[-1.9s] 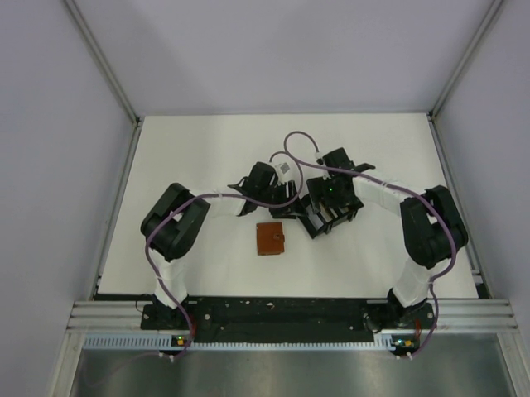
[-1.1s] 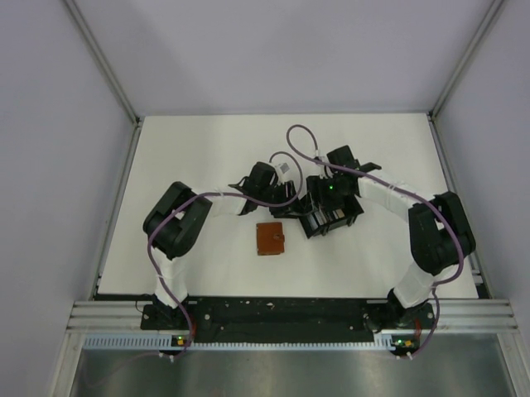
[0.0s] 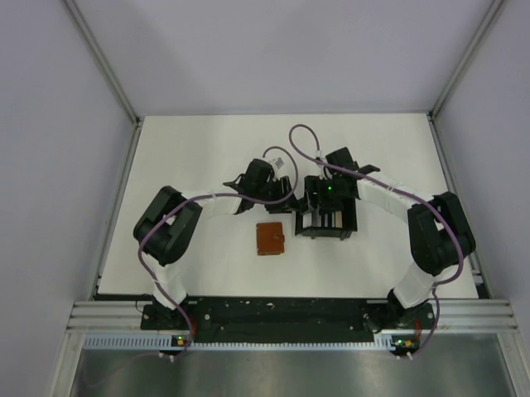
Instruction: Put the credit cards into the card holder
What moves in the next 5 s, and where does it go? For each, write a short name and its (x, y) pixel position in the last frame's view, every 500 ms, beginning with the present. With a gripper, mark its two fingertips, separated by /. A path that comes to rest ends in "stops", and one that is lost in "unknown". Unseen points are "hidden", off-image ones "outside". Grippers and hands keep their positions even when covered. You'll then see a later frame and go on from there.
black card tray: (326, 218) (326, 215) (326, 213) (324, 213) (323, 213) (319, 213) (313, 213) (311, 213) stops
black credit card: hidden hidden hidden hidden hidden hidden (313, 208) (311, 206) (311, 204) (312, 201) (314, 196)
robot's left gripper: (292, 210)/(301, 208) (279, 206)/(291, 203) (276, 206)/(288, 203) (276, 206)/(288, 203) (277, 207)/(288, 203) (277, 207)/(288, 203) (278, 207)/(288, 204) (280, 206)/(285, 205) (277, 207)/(286, 204) (266, 205)/(275, 202) (268, 209)/(269, 209)
robot's right gripper: (302, 213)/(318, 213) (298, 211)/(314, 213) (297, 213)/(311, 214) (298, 210)/(309, 212) (302, 211)/(306, 211) (308, 209)/(308, 209) (308, 210)/(308, 210) (304, 210)/(304, 210) (303, 209)/(303, 209) stops

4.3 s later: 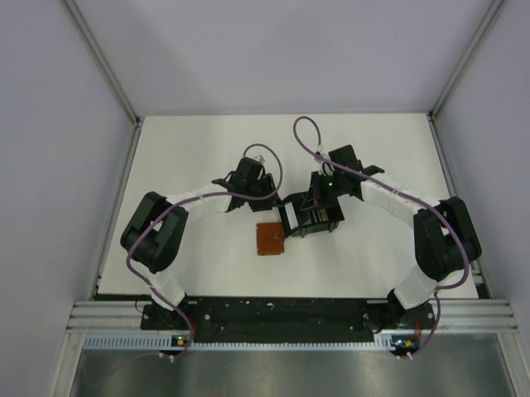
black card tray: (311, 213) (310, 211) (308, 209) (313, 206) (322, 202) (327, 201) (327, 201) (330, 199) (336, 195) stops
black credit card: (311, 203) (313, 198) (316, 194) (335, 186) (350, 184) hidden (304, 197) (307, 218) (319, 222) (285, 226) (272, 229)
robot's left gripper: (271, 207)/(281, 204) (266, 206)/(269, 205) (273, 214)/(274, 214) (277, 214)/(278, 214) (275, 214)/(278, 213) (260, 206)/(273, 203) (217, 216)/(241, 204) (217, 229)/(240, 217) (221, 225)/(244, 214) (224, 233)/(248, 223) (212, 233)/(236, 221)
robot's right gripper: (302, 209)/(302, 209) (299, 209)/(299, 209) (314, 198)/(314, 198) (334, 196)/(334, 196) (351, 192)/(351, 192) (344, 184)/(344, 184) (295, 208)/(295, 208) (308, 213)/(308, 213) (324, 216)/(324, 216) (283, 222)/(283, 222) (269, 231)/(269, 231)

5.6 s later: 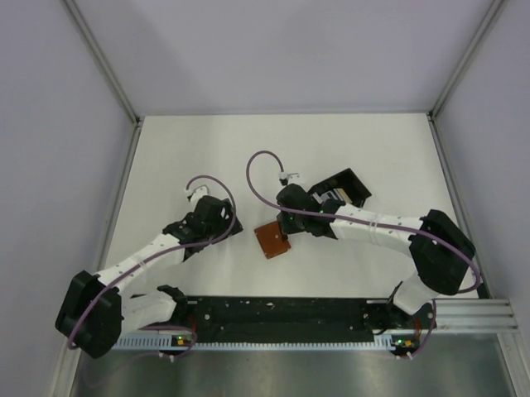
black credit card: (282, 228) (289, 230) (289, 233) (286, 232) (279, 233) (265, 236) stops
robot's left gripper: (215, 236)/(239, 225) (230, 239)/(249, 232) (252, 239)/(255, 238) (259, 237)/(259, 237) (259, 237)/(259, 237) (256, 235)/(256, 235) (240, 236)/(251, 232) (233, 232)/(250, 224) (241, 224)/(259, 213) (246, 228)/(265, 218) (253, 222)/(257, 220)
robot's right gripper: (283, 225)/(283, 225) (291, 227)/(291, 227) (290, 232)/(290, 232) (285, 231)/(285, 231) (276, 231)/(276, 231) (266, 235)/(266, 235) stops

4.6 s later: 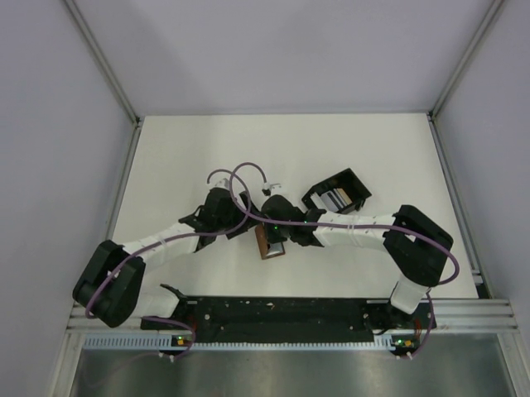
brown leather card holder: (270, 241) (267, 241) (265, 246) (260, 250) (259, 250) (258, 250) (260, 249) (266, 248) stops
black credit card: (269, 236) (266, 237) (267, 238) (283, 234) (284, 238) (278, 234) (281, 236) (287, 237) (283, 224) (272, 245) (274, 246)
robot's left gripper: (247, 228)/(265, 218) (253, 222)/(255, 220) (245, 229)/(245, 229) (234, 246)/(234, 246) (235, 242)/(235, 242) (237, 241)/(237, 241) (239, 239)/(239, 239) (245, 232)/(245, 232) (246, 232)/(246, 232) (244, 236)/(244, 236) (241, 241)/(241, 241)
robot's right gripper: (264, 235)/(264, 235) (264, 235)/(264, 235) (267, 235)/(267, 235) (283, 231)/(283, 231) (286, 236)/(286, 236) (279, 231)/(279, 231) (282, 233)/(282, 233) (287, 234)/(287, 234) (286, 219)/(286, 219) (270, 241)/(270, 241) (277, 247)/(277, 247)

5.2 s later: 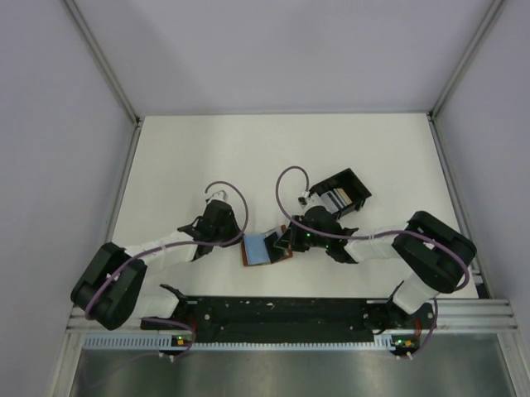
black credit card: (275, 246) (275, 241) (272, 241) (271, 243) (269, 245) (270, 245) (266, 246) (260, 248) (255, 250) stops
robot's right gripper: (275, 243)/(275, 243) (276, 237)/(276, 237) (275, 237)/(275, 237) (272, 242)/(272, 242) (269, 244)/(270, 245) (269, 242)/(278, 243) (261, 248)/(271, 248) (260, 252)/(266, 251) (256, 253)/(262, 252) (258, 248)/(262, 248) (257, 251)/(258, 251)

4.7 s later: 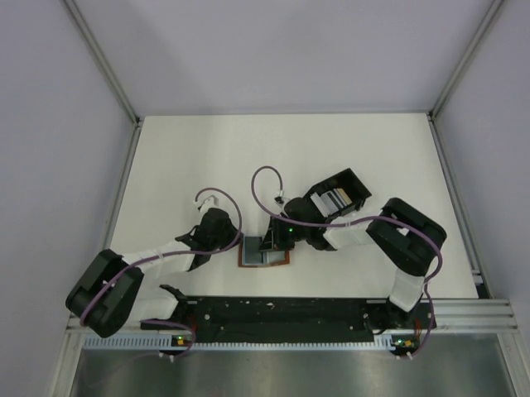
robot's right gripper: (258, 249)/(261, 249) (257, 250)/(259, 251) (273, 243)/(277, 242) (279, 235)/(282, 235) (295, 234)/(298, 233) (296, 235)/(300, 234) (297, 205)/(309, 203) (313, 195)/(332, 194) (305, 204)/(322, 202) (306, 204)/(318, 203) (310, 204)/(315, 203)

